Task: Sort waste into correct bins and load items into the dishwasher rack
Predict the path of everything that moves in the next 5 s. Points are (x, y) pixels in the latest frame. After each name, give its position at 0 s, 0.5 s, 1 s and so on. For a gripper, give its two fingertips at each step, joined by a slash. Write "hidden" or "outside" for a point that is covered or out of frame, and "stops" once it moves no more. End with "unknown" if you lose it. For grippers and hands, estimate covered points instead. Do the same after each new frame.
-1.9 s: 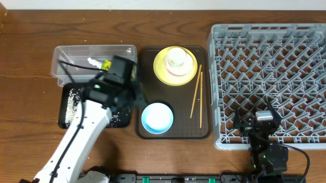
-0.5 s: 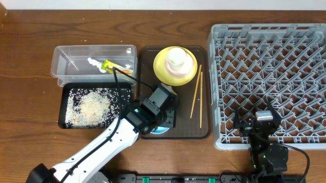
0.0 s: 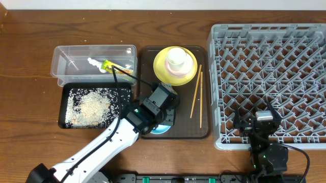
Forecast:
robot's left gripper: (163, 111)/(174, 112) (163, 110)/(174, 112) (168, 105)/(179, 106) (171, 97)/(182, 99) (157, 95)/(168, 96) (152, 98)/(163, 99) (148, 98)/(160, 99) (137, 97)/(148, 96) (104, 93)/(115, 88) (99, 93)/(107, 89) (97, 93)/(109, 88)
robot's right gripper: (236, 105)/(265, 102) (236, 105)/(265, 102) (236, 105)/(265, 102) (236, 105)/(265, 102) (236, 105)/(265, 102) (236, 105)/(265, 102) (236, 105)/(265, 102) (236, 105)/(265, 102) (236, 105)/(265, 102) (231, 104)/(260, 97) (239, 99)/(269, 96)

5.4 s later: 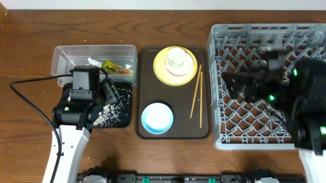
wooden chopstick: (196, 91) (196, 91) (196, 91) (196, 91) (196, 91) (196, 91) (195, 91) (186, 102) (178, 107) stops
robot's right gripper: (222, 74)/(247, 69) (191, 80)/(192, 80) (188, 92)/(191, 92) (190, 99)/(194, 99) (193, 100)/(197, 101) (192, 101)/(196, 102) (194, 101)/(194, 101) (206, 85)/(206, 85) (209, 86)/(210, 86) (175, 96)/(181, 97) (176, 100)/(182, 101)

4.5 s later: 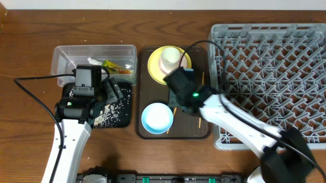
wooden chopstick: (176, 107) (176, 107) (181, 108) (188, 103) (199, 98) (216, 95) (223, 97) (224, 98) (224, 99) (224, 97) (224, 96)
robot's right gripper: (175, 96)/(181, 97) (176, 100)/(182, 101) (182, 102)/(182, 102) (188, 104)/(188, 104) (202, 91)/(202, 91) (217, 87)/(217, 87) (224, 87)/(224, 87) (224, 90)/(224, 90) (223, 90)/(223, 90) (222, 87)/(222, 87) (225, 85)/(228, 85)

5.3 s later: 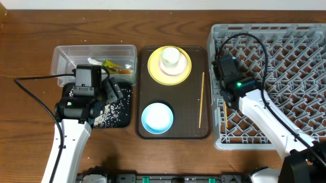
wooden chopstick: (202, 100) (202, 100) (202, 100) (202, 100) (202, 100) (202, 100) (202, 100) (201, 100) (200, 99) (199, 94) (201, 83)
robot's right gripper: (225, 85)/(229, 85) (214, 80)/(219, 80) (191, 83)/(197, 83) (186, 95)/(194, 96) (191, 102)/(199, 102) (193, 101)/(201, 101) (196, 101)/(204, 102) (197, 99)/(204, 101) (198, 99)/(199, 99) (198, 99)/(198, 99) (201, 82)/(201, 82)

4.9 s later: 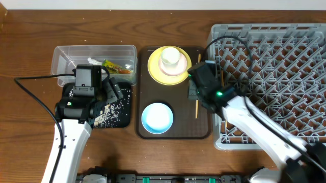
wooden chopstick: (198, 86) (216, 83) (224, 85) (223, 89) (220, 93) stops
robot's right gripper: (198, 85)/(198, 85) (220, 83)/(220, 83) (225, 87)/(225, 87) (222, 89)/(222, 89) (220, 89)/(224, 89) (220, 89)/(224, 89) (200, 79)/(205, 79) (164, 100)/(169, 97) (142, 126)/(147, 120) (143, 132)/(147, 126) (145, 134)/(147, 130)

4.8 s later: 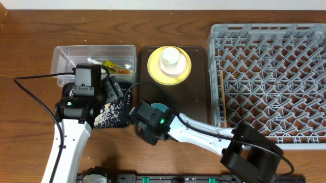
light blue bowl: (157, 118) (157, 118) (157, 118) (157, 118) (171, 111) (187, 102) (204, 97) (221, 108) (222, 92) stops
robot's right gripper: (145, 134)/(147, 130) (146, 133)/(149, 129) (151, 135)/(154, 130) (153, 136)/(156, 132) (156, 133)/(156, 133) (156, 123)/(156, 123) (202, 99)/(202, 99) (213, 111)/(213, 111) (217, 99)/(217, 99) (207, 90)/(207, 90) (207, 106)/(207, 106)

